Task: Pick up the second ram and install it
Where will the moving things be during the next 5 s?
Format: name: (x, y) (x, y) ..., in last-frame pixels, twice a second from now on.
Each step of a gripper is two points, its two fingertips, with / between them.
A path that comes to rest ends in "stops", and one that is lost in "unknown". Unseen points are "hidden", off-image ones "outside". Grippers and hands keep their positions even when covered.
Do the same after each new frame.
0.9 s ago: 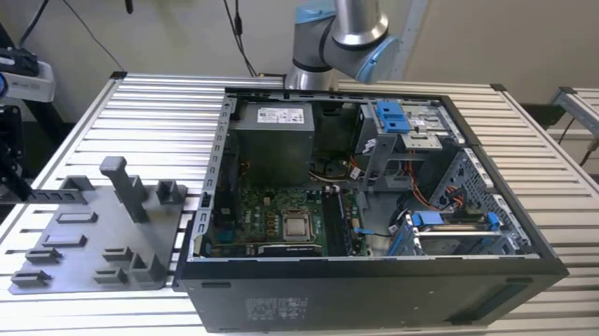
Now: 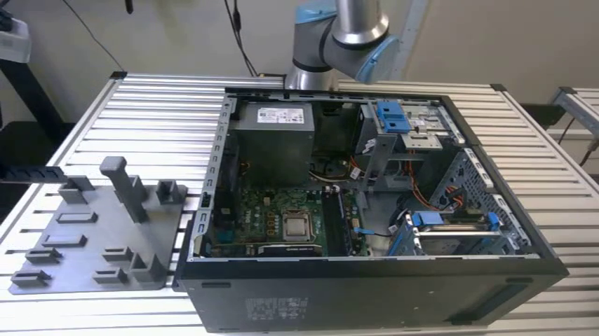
RAM stick: (2, 174) (2, 168) (3, 162) (4, 156) (4, 151) (18, 148) (40, 148) (61, 148) (80, 148) (92, 148) (105, 148)
black two-finger gripper: outside outside outside outside outside outside (42, 147)/(47, 143) (59, 147)/(64, 143) (79, 147)/(83, 143) (91, 147)/(95, 143) (104, 147)/(107, 143)

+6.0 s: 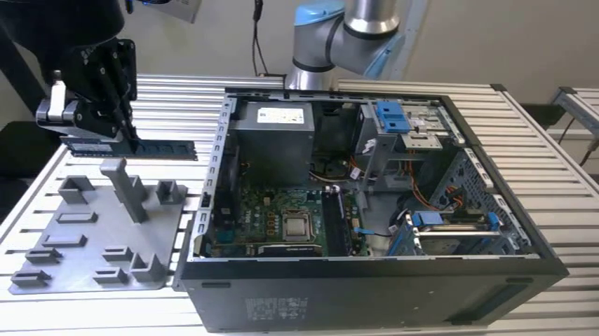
RAM stick: (129, 148) (139, 148) (149, 148) (160, 148) (169, 148) (179, 148) (188, 148) (197, 148) (207, 148) (216, 148) (224, 148)
black two-finger gripper: (128, 147)/(132, 143) (139, 147)/(142, 143) (149, 147)/(152, 143) (159, 147)/(162, 143) (169, 147)/(172, 143) (178, 147)/(181, 143) (187, 147)/(190, 143) (196, 147)/(199, 143) (205, 147)/(208, 143) (214, 147)/(216, 143) (223, 147)/(224, 143)

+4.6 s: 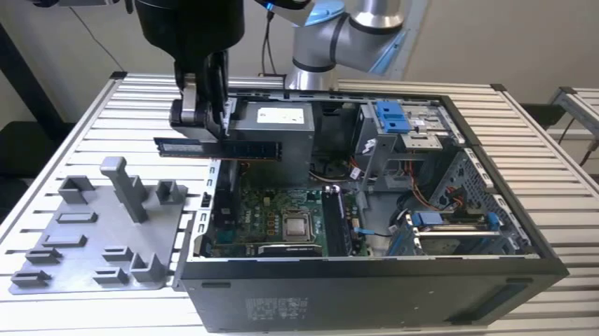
RAM stick: (218, 148) (226, 148) (234, 148) (242, 148) (250, 148) (257, 148) (263, 148) (270, 148) (276, 148) (283, 148) (289, 148)
black two-finger gripper: (216, 147)/(218, 143) (224, 147)/(226, 143) (232, 147)/(234, 143) (240, 147)/(241, 143) (248, 147)/(249, 143) (255, 147)/(256, 143) (261, 147)/(262, 143) (268, 147)/(269, 143) (275, 147)/(275, 143) (281, 147)/(281, 143) (287, 147)/(287, 143)

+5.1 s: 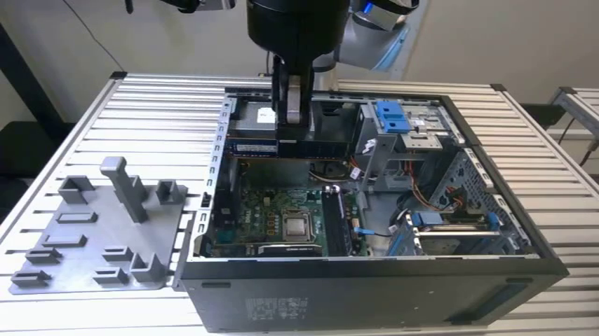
RAM stick: (290, 148) (296, 148) (302, 148) (309, 148) (315, 149) (320, 149) (326, 149) (331, 149) (336, 149) (341, 149) (346, 149)
black two-finger gripper: (288, 147)/(288, 143) (294, 147)/(294, 143) (300, 147)/(299, 143) (307, 147)/(307, 143) (314, 147)/(313, 143) (320, 147)/(318, 143) (325, 147)/(324, 143) (331, 147)/(329, 143) (336, 147)/(334, 143) (342, 147)/(340, 143) (347, 147)/(345, 143)

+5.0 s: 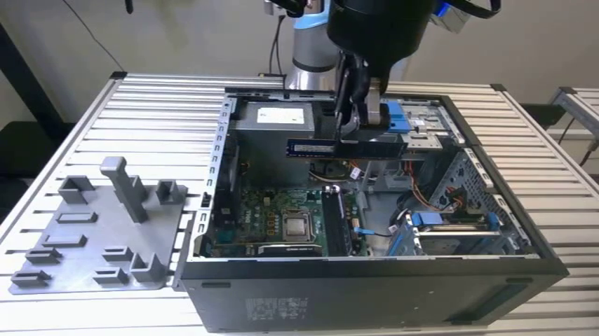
RAM stick: (346, 149) (348, 149) (350, 149) (350, 149) (354, 149) (358, 149) (358, 148) (357, 146) (356, 143) (355, 138) (354, 136)
black two-finger gripper: (347, 147)/(345, 143) (349, 147)/(347, 143) (351, 147)/(349, 143) (351, 147)/(349, 143) (355, 147)/(353, 143) (359, 146)/(358, 143) (359, 145)/(358, 142) (359, 143)/(357, 140) (358, 140)/(356, 136) (356, 135)/(354, 132) (355, 133)/(353, 129)

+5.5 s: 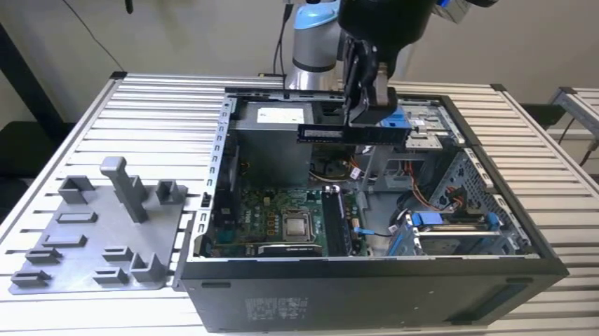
RAM stick: (354, 134) (354, 131) (354, 127) (355, 123) (356, 118) (354, 111) stops
black two-finger gripper: (355, 132)/(353, 128) (355, 128)/(354, 124) (356, 124)/(354, 121) (357, 120)/(355, 117) (357, 115)/(355, 111) (355, 108)/(353, 104) stops

